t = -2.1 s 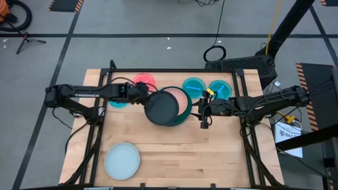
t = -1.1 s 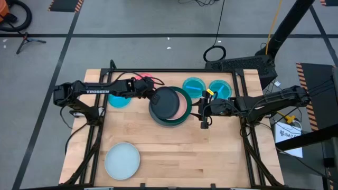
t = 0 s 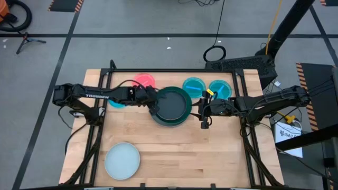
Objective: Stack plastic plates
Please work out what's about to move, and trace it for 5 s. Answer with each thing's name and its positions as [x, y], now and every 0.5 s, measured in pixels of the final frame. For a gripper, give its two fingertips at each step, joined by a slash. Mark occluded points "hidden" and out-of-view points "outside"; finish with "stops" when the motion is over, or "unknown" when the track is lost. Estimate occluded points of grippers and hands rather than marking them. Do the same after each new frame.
pale blue-grey plate: [122, 161] [122, 161] [122, 161] [122, 161] [122, 161] [122, 161] [122, 161] [123, 161] [126, 160] [133, 155] [150, 131]
robot's left gripper: [155, 100]/[156, 101] [147, 132]/[147, 133] [140, 142]/[140, 143] [136, 145]/[136, 147] [135, 147]/[135, 149] [136, 143]/[136, 151] [131, 140]/[130, 147] [129, 141]/[127, 149] [128, 144]/[128, 145] [134, 136]/[134, 136] [144, 115]/[144, 116]

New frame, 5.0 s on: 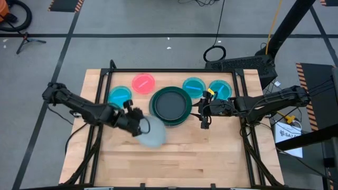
pale blue-grey plate: [150, 131] [160, 106] [163, 101] [165, 96] [166, 102] [171, 105] stops
robot's left gripper: [144, 115]/[144, 116] [149, 92]/[149, 92] [152, 83]/[152, 83] [155, 85]/[156, 86] [155, 85]/[157, 87] [158, 87]/[160, 90] [156, 82]/[158, 86] [149, 77]/[151, 80] [148, 76]/[150, 80] [148, 78]/[150, 82] [147, 80]/[149, 84]
robot's right gripper: [190, 113]/[191, 106] [188, 112]/[189, 106] [188, 111]/[189, 104] [189, 111]/[189, 105] [189, 111]/[190, 105] [189, 111]/[190, 104] [195, 96]/[199, 92] [196, 91]/[200, 88] [181, 106]/[183, 101] [176, 104]/[179, 99] [190, 104]/[193, 99]

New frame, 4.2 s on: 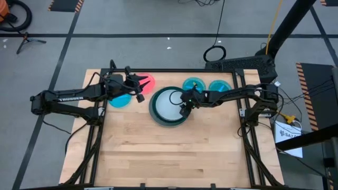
robot's right gripper: [179, 106]/[181, 101] [178, 103]/[181, 98] [191, 105]/[195, 101] [184, 104]/[187, 99] [199, 100]/[204, 96] [209, 97]/[214, 94] [208, 97]/[213, 94] [209, 99]/[213, 95] [211, 97]/[212, 96] [214, 97]/[214, 97] [213, 94]/[213, 94]

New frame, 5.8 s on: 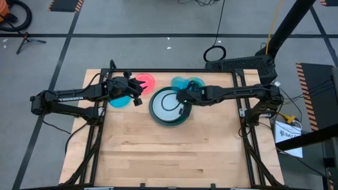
translucent teal plate: [182, 87] [172, 100] [167, 105] stops
robot's left gripper: [146, 82]/[147, 86] [146, 82]/[147, 86] [146, 82]/[147, 86] [145, 83]/[147, 87] [144, 85]/[145, 89] [145, 89]/[147, 92] [146, 96]/[147, 99] [146, 90]/[147, 93] stops
robot's right gripper: [181, 98]/[181, 98] [176, 108]/[176, 108] [175, 109]/[175, 107] [173, 112]/[173, 110] [180, 106]/[180, 104] [189, 101]/[189, 100] stops

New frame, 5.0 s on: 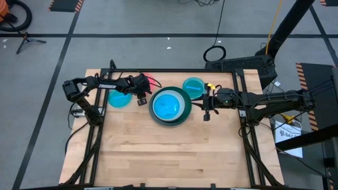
translucent pink plate: [143, 83] [143, 83] [149, 85] [154, 87] [159, 90] [162, 94] [165, 98] [166, 101] [166, 104] stops
robot's left gripper: [144, 91]/[145, 94] [144, 92]/[144, 93] [144, 92]/[144, 92] [152, 93]/[152, 94] [161, 103]/[161, 103] [164, 109]/[164, 109] [164, 108]/[164, 108] [164, 105]/[164, 108] [163, 106]/[163, 109] [157, 97]/[157, 100] [147, 92]/[147, 95]
robot's right gripper: [190, 102]/[191, 100] [191, 102]/[191, 100] [191, 102]/[191, 100] [191, 102]/[191, 100] [191, 102]/[191, 100] [191, 102]/[191, 101] [191, 102]/[191, 101] [191, 102]/[191, 100] [191, 102]/[191, 101] [193, 92]/[193, 90] [189, 83]/[190, 82]

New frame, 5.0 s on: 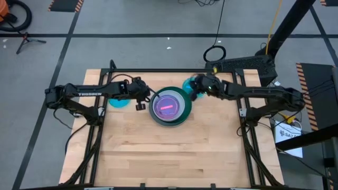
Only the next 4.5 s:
translucent teal plate: [194, 88] [194, 88] [194, 88] [194, 88] [194, 88] [194, 88] [194, 87] [194, 83] [190, 81] [183, 86]
robot's left gripper: [147, 92]/[147, 95] [146, 86]/[146, 89] [137, 79]/[138, 82] stops
robot's right gripper: [189, 83]/[190, 82] [193, 79]/[194, 78] [200, 80]/[202, 79] [201, 83]/[205, 80] [201, 85]/[205, 83] [201, 85]/[203, 84] [202, 85]/[202, 85] [204, 76]/[204, 76] [200, 75]/[200, 75] [192, 80]/[192, 80]

